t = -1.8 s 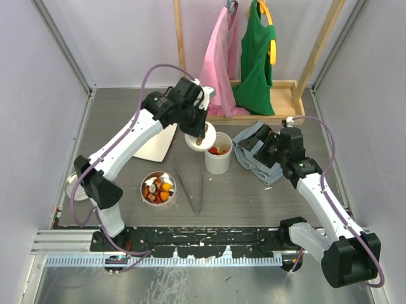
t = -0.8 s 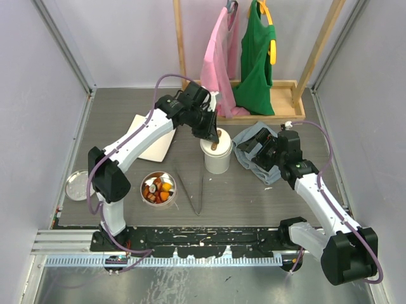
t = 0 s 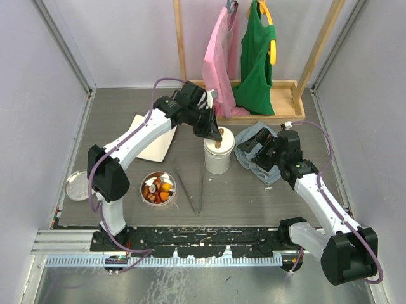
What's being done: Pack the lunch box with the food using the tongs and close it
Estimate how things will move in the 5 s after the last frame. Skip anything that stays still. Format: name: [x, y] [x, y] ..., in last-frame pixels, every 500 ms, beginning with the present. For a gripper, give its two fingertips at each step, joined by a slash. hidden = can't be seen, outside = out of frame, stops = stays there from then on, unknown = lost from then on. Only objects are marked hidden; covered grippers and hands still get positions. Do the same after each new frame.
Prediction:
robot's left gripper: [220, 139]/[220, 139] [218, 139]/[219, 139] [218, 141]/[219, 141] [218, 142]/[222, 142] [213, 140]/[225, 138] [197, 144]/[209, 141] [205, 143]/[210, 139] [206, 145]/[210, 141] [207, 148]/[215, 143] [207, 134]/[216, 129] [209, 139]/[216, 134]
robot's right gripper: [239, 146]/[252, 159] [238, 146]/[251, 159] [237, 146]/[250, 159] [231, 144]/[243, 157] [229, 143]/[241, 153] [230, 142]/[241, 152] [230, 142]/[242, 152] [231, 143]/[239, 150] [231, 141]/[240, 150] [227, 135]/[238, 144] [231, 134]/[235, 139]

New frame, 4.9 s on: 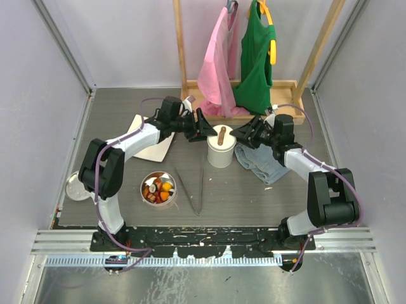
white lid with brown strap: [221, 137] [221, 140] [220, 143] [219, 146] [219, 147] [219, 148] [219, 148] [218, 148] [218, 148] [221, 149] [223, 151]
white cylindrical container: [221, 148] [220, 151] [219, 154] [218, 156] [218, 158] [218, 158] [218, 158] [218, 158] [218, 158] [220, 160] [222, 161]
robot's left gripper: [209, 139]/[217, 134] [209, 141]/[215, 138] [210, 143]/[215, 141] [210, 143]/[215, 141] [210, 143]/[215, 142] [211, 144]/[216, 143] [210, 144]/[215, 143] [210, 144]/[215, 144] [210, 144]/[216, 144] [210, 146]/[217, 144] [202, 151]/[213, 149]
robot's right gripper: [231, 134]/[235, 139] [232, 140]/[235, 144] [229, 148]/[232, 153] [230, 149]/[232, 154] [231, 149]/[233, 153] [230, 151]/[233, 156] [230, 154]/[231, 156] [229, 153]/[232, 158] [229, 154]/[231, 157] [230, 151]/[237, 157] [237, 146]/[246, 151]

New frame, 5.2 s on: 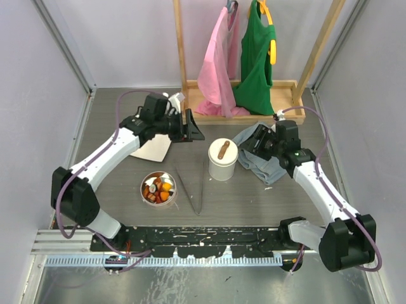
round metal lid with printed top: hidden hidden hidden hidden hidden [84, 184] [90, 183] [98, 180] [109, 163] [120, 140] [146, 148]
robot's left gripper: [193, 140]/[204, 138] [132, 143]/[154, 136] [96, 177]/[116, 160] [94, 202]/[104, 179] [88, 202]/[90, 181] [91, 203]/[89, 187] [93, 205]/[91, 192] [91, 200]/[91, 196] [98, 188]/[98, 187] [111, 155]/[112, 155] [145, 156]/[145, 156]
robot's right gripper: [241, 146]/[251, 151] [248, 151]/[263, 155] [258, 154]/[275, 160] [262, 154]/[280, 161] [261, 154]/[279, 162] [260, 155]/[278, 162] [259, 155]/[277, 163] [259, 156]/[276, 164] [257, 157]/[275, 165] [240, 156]/[252, 158] [215, 166]/[225, 163]

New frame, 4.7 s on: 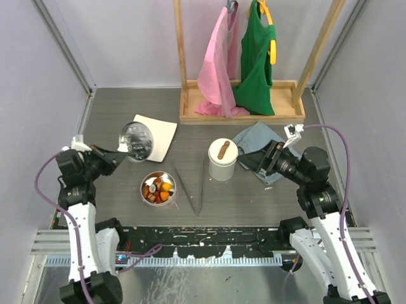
round metal lid with printed top: [136, 142] [151, 151] [159, 157] [159, 159] [160, 162] [161, 168] [163, 176] [165, 185] [162, 192] [165, 195] [170, 197]
round metal tin of food: [159, 189] [159, 189] [159, 189] [159, 189] [159, 189] [159, 189] [158, 190] [157, 195] [156, 202] stops
robot's left gripper: [126, 153]/[126, 153] [145, 156]/[146, 156] [145, 159]/[145, 159] [145, 159]/[145, 159] [140, 160]/[150, 157] [121, 171]/[137, 157] [122, 184]/[132, 165] [131, 187]/[138, 168] [136, 193]/[142, 173] [130, 204]/[135, 182] [136, 210]/[143, 187]
robot's right gripper: [238, 157]/[247, 157] [192, 171]/[204, 165] [171, 162]/[181, 156] [170, 157]/[173, 155] [172, 157]/[176, 154] [177, 164]/[180, 161] [168, 178]/[171, 174] [162, 194]/[163, 191] [161, 201]/[161, 198] [163, 197]/[163, 195] [171, 201]/[172, 199]

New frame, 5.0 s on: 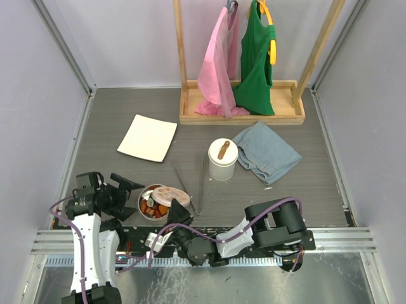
round metal lid with printed top: [171, 197] [169, 199] [168, 197] [168, 197] [166, 202] [182, 204] [193, 206] stops
round metal tin of food: [156, 202] [156, 202] [157, 201] [157, 207] [157, 217] stops
robot's left gripper: [136, 210]/[143, 187] [142, 216]/[148, 193] [146, 213]/[152, 190] [134, 206]/[141, 184] [131, 209]/[137, 186] [132, 207]/[143, 186] [134, 197]/[147, 184] [140, 193]/[157, 190] [142, 195]/[156, 195] [144, 193]/[158, 194] [146, 198]/[160, 200]
robot's right gripper: [171, 201]/[172, 199] [171, 203]/[172, 201] [166, 204]/[167, 202] [165, 205]/[166, 203] [164, 205]/[164, 204] [170, 184]/[172, 182] [182, 190]/[193, 181] [214, 205]/[229, 201] [208, 200]/[223, 202] [201, 205]/[214, 207] [201, 202]/[214, 205]

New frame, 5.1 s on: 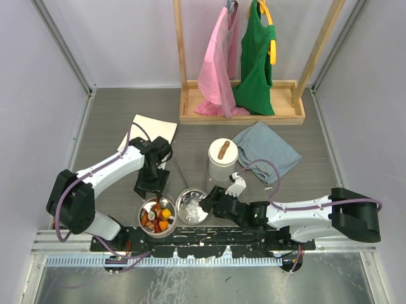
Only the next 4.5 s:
round metal lid with printed top: [193, 206] [195, 205] [200, 201] [199, 193] [187, 185] [181, 182] [177, 182] [173, 180] stops
round metal tin of food: [157, 217] [160, 213] [164, 198] [165, 191] stops
robot's left gripper: [145, 198]/[159, 201] [149, 197]/[159, 198] [150, 185]/[158, 185] [145, 173]/[161, 170] [154, 191]/[164, 172] [165, 185]/[165, 163] [166, 179]/[164, 165] [165, 171]/[165, 168] stops
robot's right gripper: [200, 201]/[213, 205] [202, 201]/[210, 203] [208, 199]/[210, 200] [208, 191]/[211, 191] [199, 183]/[201, 180] [188, 183]/[189, 180] [179, 186]/[180, 183] [179, 187]/[182, 181] [181, 200]/[192, 183] [187, 188]/[202, 184]

